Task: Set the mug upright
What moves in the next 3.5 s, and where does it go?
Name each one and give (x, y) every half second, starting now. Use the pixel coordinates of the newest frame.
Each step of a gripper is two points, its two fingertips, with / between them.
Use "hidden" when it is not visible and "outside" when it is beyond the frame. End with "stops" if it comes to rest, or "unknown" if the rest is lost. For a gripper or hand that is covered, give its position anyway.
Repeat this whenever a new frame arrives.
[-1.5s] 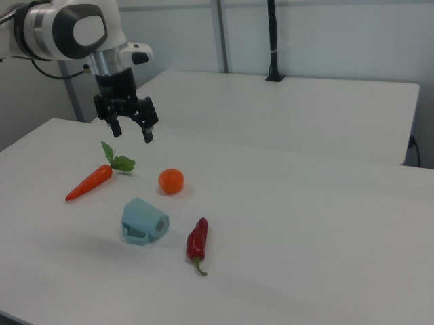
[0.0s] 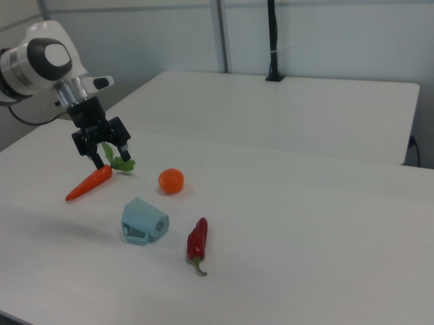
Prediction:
light blue mug: (144, 221) (144, 221) (144, 221) (141, 218) (135, 203) (128, 188) (130, 192) (132, 196)
black robot gripper: (100, 167)/(127, 160) (114, 192)/(138, 183) (128, 212)/(147, 204) (143, 211)/(151, 210) (142, 201)/(147, 200) (138, 189)/(143, 188) (135, 182)/(150, 181) (132, 177)/(156, 174)

